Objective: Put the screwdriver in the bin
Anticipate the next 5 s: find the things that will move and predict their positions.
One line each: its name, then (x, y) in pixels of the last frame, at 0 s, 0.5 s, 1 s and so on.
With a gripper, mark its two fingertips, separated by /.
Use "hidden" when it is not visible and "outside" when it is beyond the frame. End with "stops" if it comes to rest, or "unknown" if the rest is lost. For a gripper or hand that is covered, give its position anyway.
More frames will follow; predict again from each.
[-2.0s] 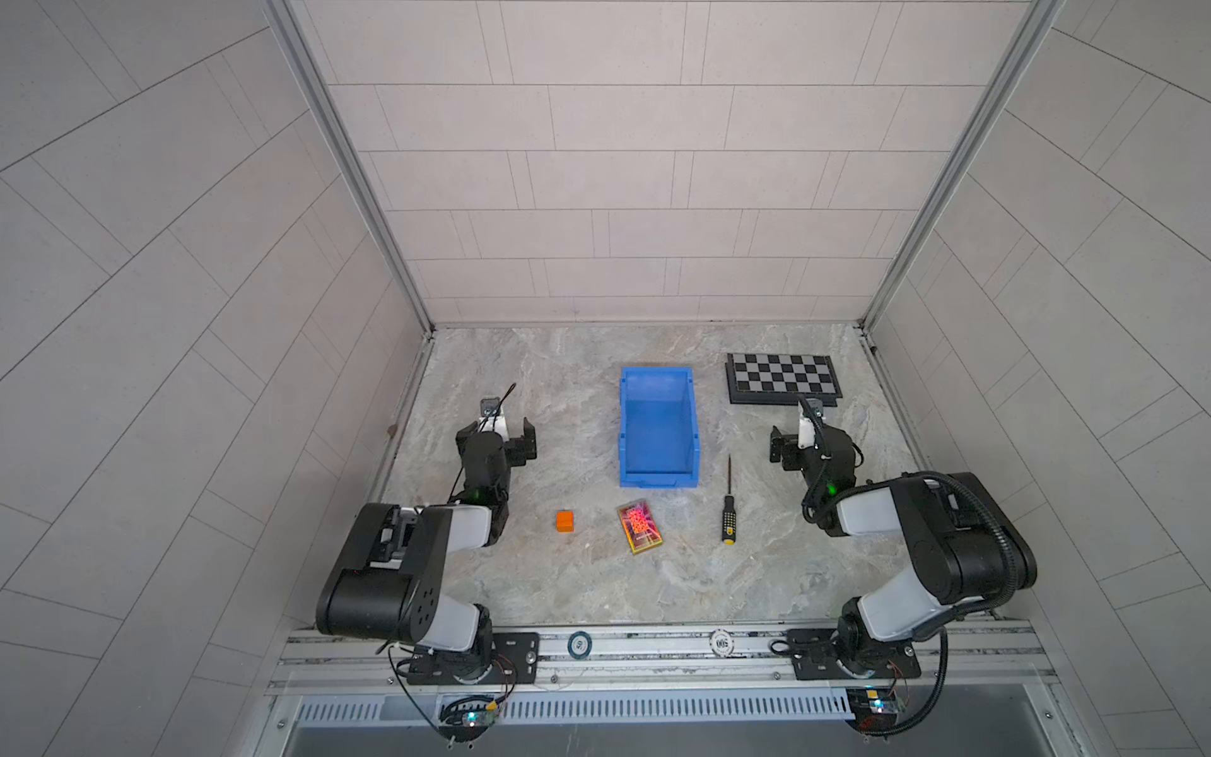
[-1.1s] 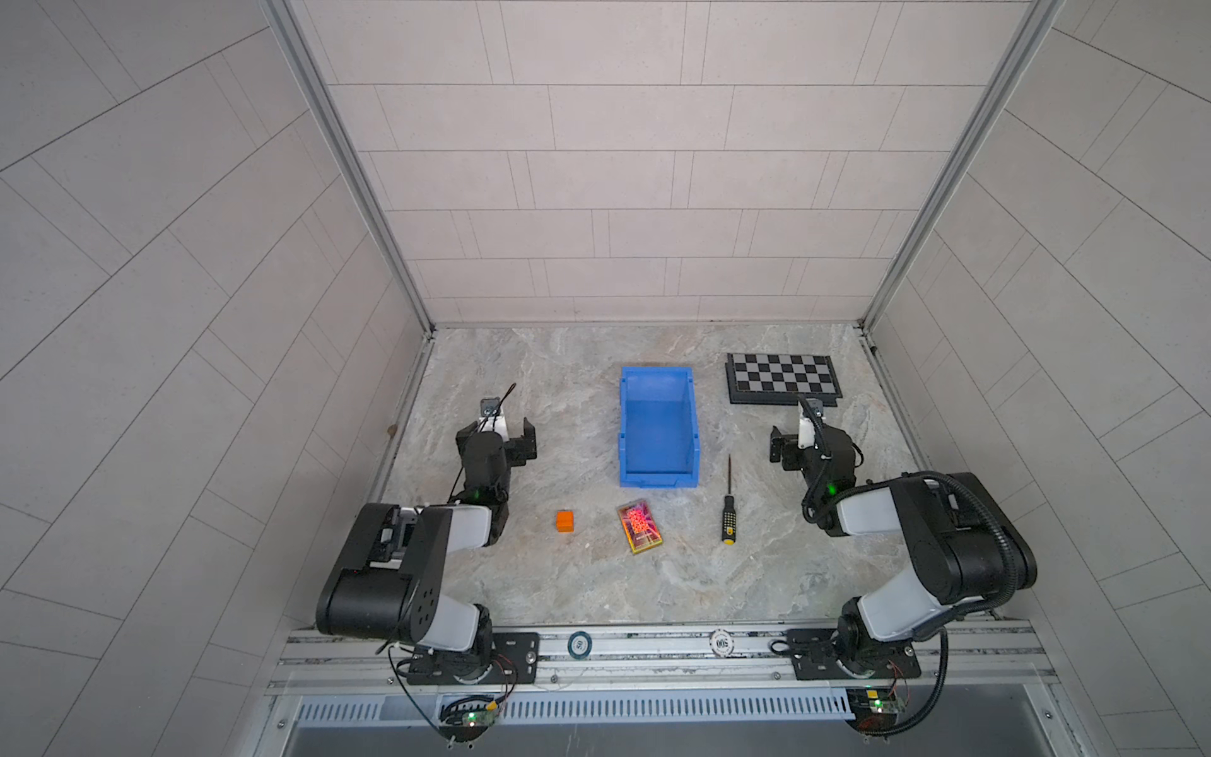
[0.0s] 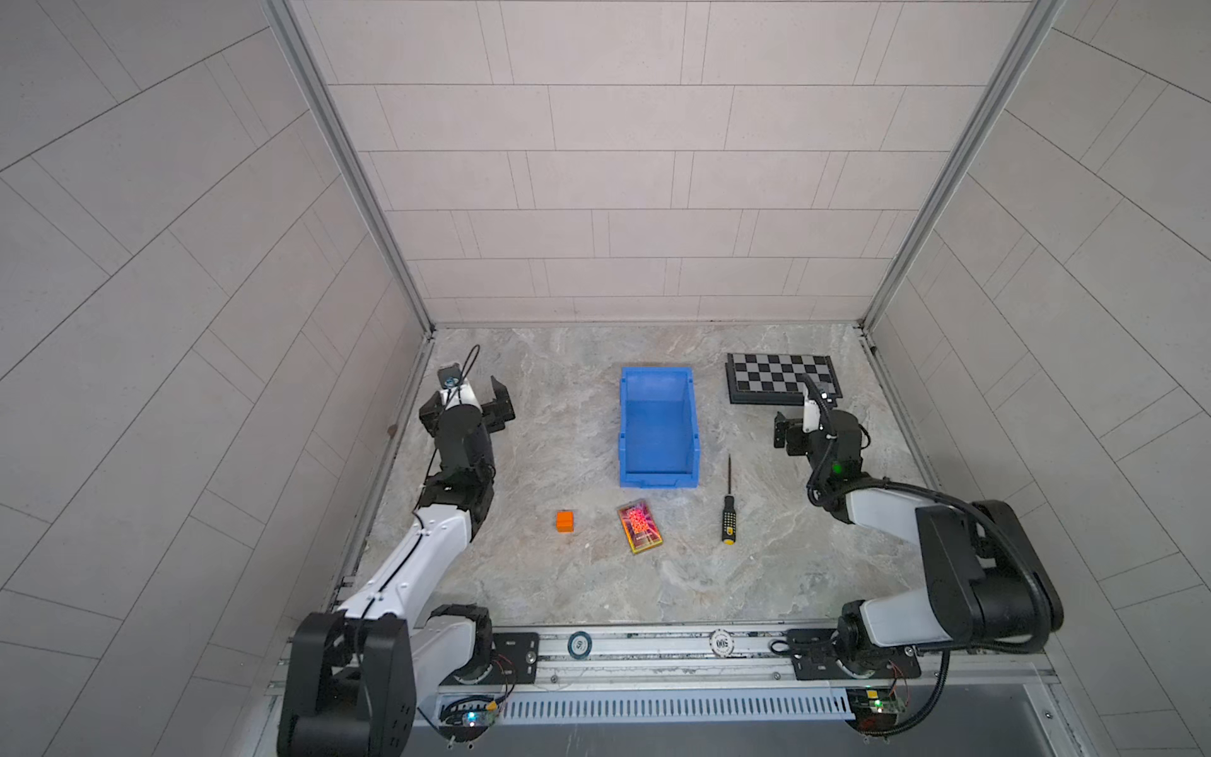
left gripper: (426, 405)/(494, 377) (434, 365)/(507, 344) (467, 356)/(531, 348) (534, 367)/(585, 367) (559, 372)/(606, 374) stops
right gripper: (780, 414)/(838, 418) (795, 383)/(857, 387) (795, 387)/(855, 388) (763, 405)/(816, 405) (727, 449)/(771, 449) (720, 489)/(752, 488) (720, 507)/(748, 505) (719, 519)/(746, 515) (722, 524)/(747, 520) stops

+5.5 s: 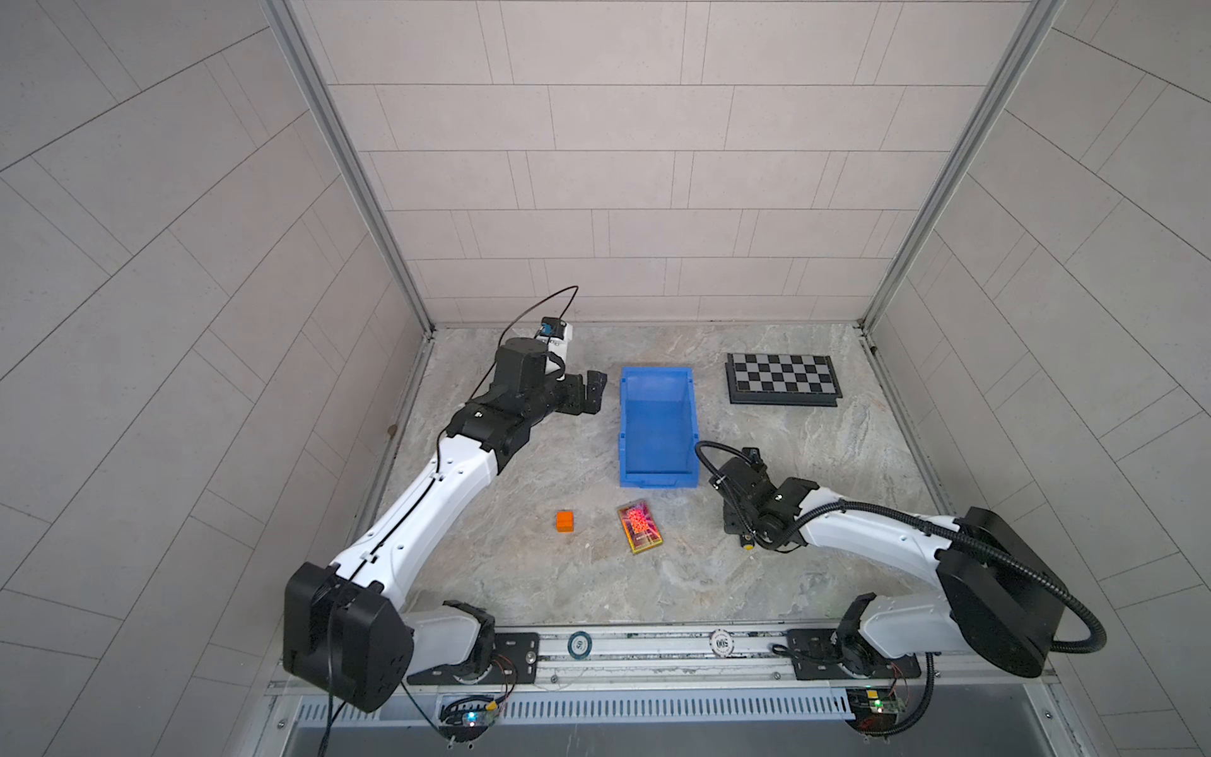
black and yellow screwdriver: (738, 517) (738, 517) (738, 516) (740, 515) hidden hidden hidden hidden (651, 435) stops
left gripper: (556, 373)/(604, 375) (556, 373)/(604, 375) (556, 373)/(604, 375) (556, 373)/(603, 375) (549, 372)/(597, 373) (522, 368)/(575, 367) (505, 365)/(562, 363) stops
right gripper: (729, 528)/(749, 522) (730, 530)/(749, 525) (731, 531)/(750, 526) (732, 520)/(750, 515) (720, 476)/(739, 471) (675, 446)/(694, 442) (647, 434)/(666, 431) (643, 446)/(662, 441) (641, 452)/(662, 447) stops

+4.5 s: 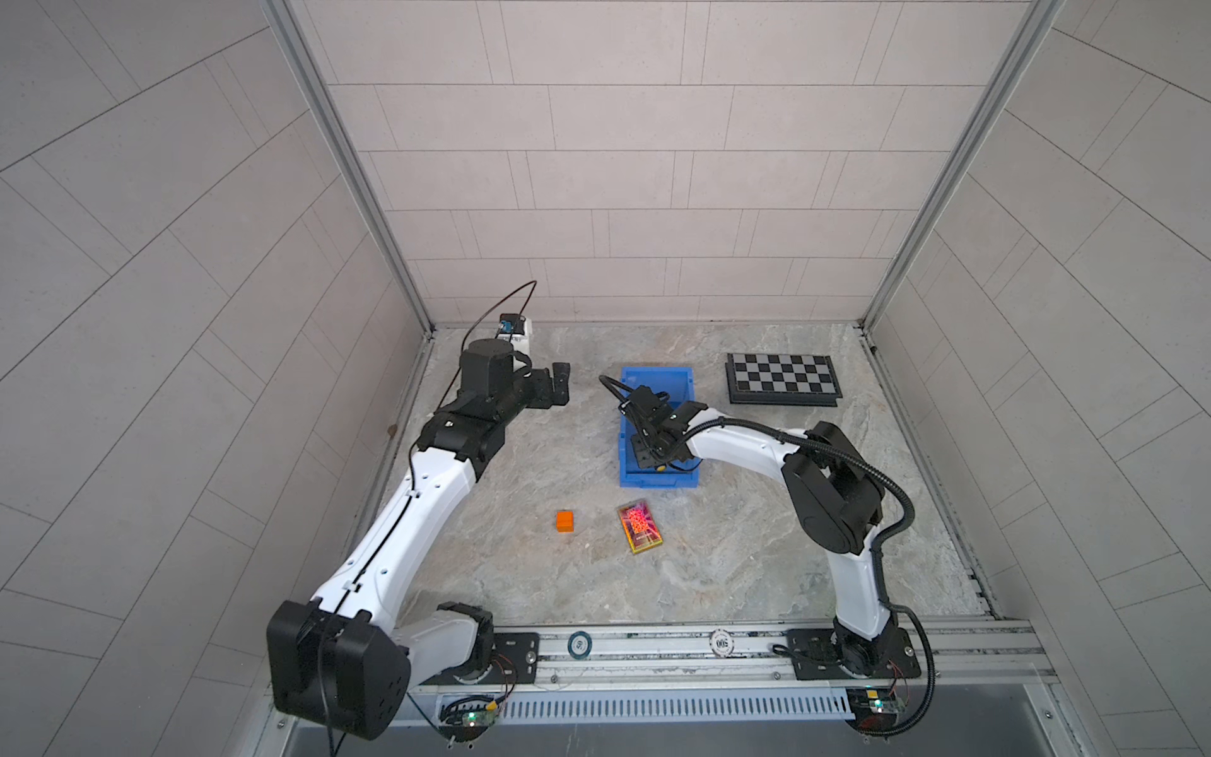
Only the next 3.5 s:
left gripper: (507, 365)/(564, 365) (507, 365)/(564, 365) (507, 365)/(564, 365) (499, 372)/(559, 371) (487, 384)/(550, 380) (474, 395)/(541, 390) (462, 422)/(526, 413) (460, 425)/(519, 415)
right gripper: (641, 456)/(662, 450) (641, 458)/(664, 452) (639, 451)/(668, 446) (663, 441)/(700, 436) (706, 428)/(750, 426) (748, 415)/(800, 415) (774, 423)/(830, 426) (779, 427)/(842, 431)

